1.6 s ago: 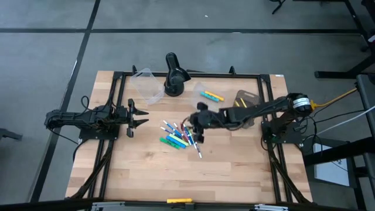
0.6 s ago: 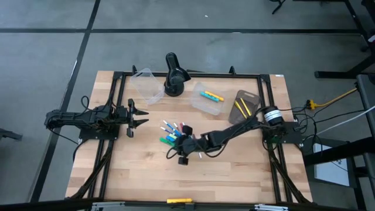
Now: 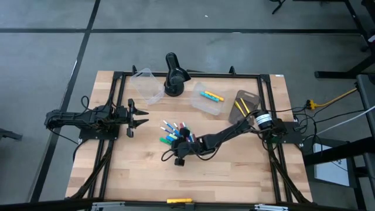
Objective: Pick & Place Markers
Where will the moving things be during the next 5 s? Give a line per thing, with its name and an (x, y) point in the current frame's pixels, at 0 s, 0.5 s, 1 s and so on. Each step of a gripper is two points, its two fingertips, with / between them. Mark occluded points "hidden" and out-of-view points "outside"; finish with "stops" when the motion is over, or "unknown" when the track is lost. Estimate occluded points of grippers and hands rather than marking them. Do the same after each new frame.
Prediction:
green highlighter: (170, 143) (170, 143) (170, 143) (169, 144) (168, 144) (165, 139) (162, 137) (161, 133) (162, 127) (169, 119) (176, 111)
blue highlighter: (176, 142) (179, 139) (181, 136) (180, 137) (180, 137) (179, 138) hidden (180, 137) stops
pale green highlighter: (179, 140) (182, 136) (185, 133) (185, 132) (185, 131) (185, 131) hidden hidden hidden hidden (185, 131)
light blue pen: (172, 128) (174, 124) (176, 121) (178, 117) (179, 115) (178, 116) (177, 118) stops
dark blue pen: (171, 132) (174, 128) (177, 124) (178, 122) (178, 121) (176, 124) stops
dark red pen: (181, 132) (184, 128) (186, 124) (190, 122) (193, 121) (191, 122) (190, 123) (191, 122) hidden hidden (187, 124)
red-capped pen: (186, 134) (189, 132) (193, 130) (198, 128) (202, 126) (201, 126) (197, 128) (196, 128) hidden hidden (193, 130)
blue and white pen: (192, 137) (193, 133) (196, 129) (202, 125) (206, 121) (206, 121) (204, 122) (200, 125) (196, 129) stops
green pen: (188, 133) (194, 133) (201, 133) (211, 131) (220, 129) (224, 129) stops
magenta pen: (197, 145) (202, 143) (209, 141) (221, 139) (231, 137) (236, 137) stops
robot's right gripper: (170, 148)/(171, 143) (172, 146)/(174, 141) (172, 146)/(173, 142) (172, 145)/(173, 143) (171, 144)/(171, 141) (168, 139)/(168, 136) (165, 135)/(166, 132) (165, 132)/(165, 129) (166, 126)/(166, 123) (170, 119)/(170, 116) (178, 110)/(179, 107)

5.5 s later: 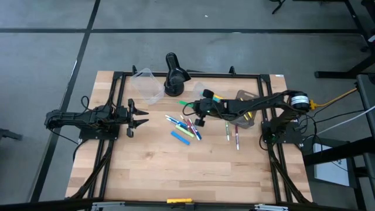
green highlighter: (190, 105) (200, 103) (207, 101) (209, 97) (211, 97) (210, 97) (210, 101) (208, 105) (208, 108) stops
robot's right gripper: (193, 106)/(194, 103) (205, 103)/(206, 101) (210, 103)/(211, 100) (212, 100)/(213, 97) (212, 100)/(214, 97) (213, 100)/(215, 98) (212, 101)/(216, 97) (207, 99)/(210, 95) (200, 103)/(203, 98) (195, 115)/(197, 109) (186, 126)/(188, 121)

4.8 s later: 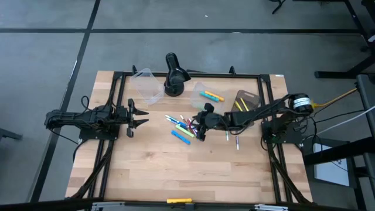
blue highlighter: (180, 138) (180, 138) (180, 138) (180, 138) (179, 139) (179, 139) (174, 136) (171, 131) (171, 123) (172, 118) (175, 113)
red-capped pen: (193, 130) (193, 130) (193, 130) (196, 128) (201, 124) (204, 122) (203, 122) (202, 122) (200, 124) (197, 128) (195, 129)
blue and white pen: (195, 129) (195, 129) (195, 129) (198, 126) (205, 120) (209, 116) (208, 117) (206, 119) (203, 124) (199, 128) (197, 130)
robot's right gripper: (191, 122)/(193, 116) (181, 133)/(183, 127) (179, 138)/(181, 133) (179, 141)/(181, 135) (179, 140)/(180, 137) (178, 140)/(179, 137) (173, 137)/(174, 135) (170, 130)/(171, 127) (171, 122)/(172, 119) (172, 118)/(173, 115) (174, 113)/(175, 110)

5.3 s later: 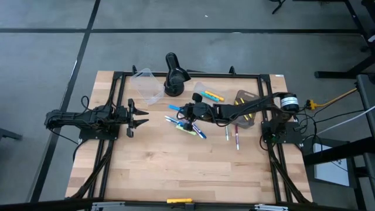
blue highlighter: (179, 110) (195, 102) (209, 97) (212, 95) (214, 94) (212, 95) (211, 96) (211, 98) stops
robot's right gripper: (180, 109)/(181, 106) (195, 102)/(196, 99) (209, 97)/(210, 95) (213, 95)/(214, 93) (215, 94)/(216, 92) (213, 95)/(214, 93) (212, 97)/(214, 95) (211, 99)/(213, 96) (211, 97)/(214, 93) (208, 97)/(211, 92) (200, 114)/(202, 108)

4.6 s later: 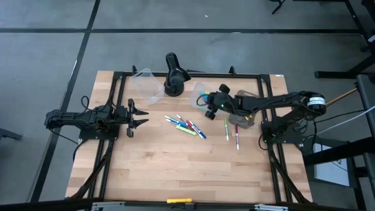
pale green highlighter: (186, 130) (186, 130) (186, 130) (186, 131) (186, 131) (186, 132) (185, 132) (180, 129) (177, 125) (176, 123) (180, 118)
robot's right gripper: (206, 100)/(209, 95) (197, 117)/(199, 112) (187, 126)/(188, 121) (184, 133)/(186, 127) (185, 134)/(186, 129) (185, 133)/(186, 131) (185, 132)/(186, 130) (179, 130)/(179, 127) (177, 124)/(178, 121) (177, 121)/(177, 118) (180, 117)/(181, 114)

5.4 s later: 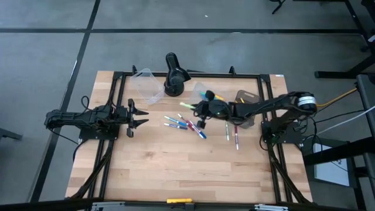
pale green highlighter: (191, 107) (204, 101) (208, 97) (211, 97) (212, 97) (211, 101) (210, 107) stops
magenta pen: (237, 137) (233, 137) (230, 138) stops
robot's right gripper: (191, 107)/(192, 104) (204, 101)/(205, 98) (208, 97)/(210, 95) (212, 96)/(213, 94) (211, 99)/(212, 97) (211, 100)/(213, 97) (209, 99)/(212, 96) (203, 95)/(206, 91) (196, 109)/(198, 104) (196, 127)/(196, 122) (209, 134)/(210, 129)

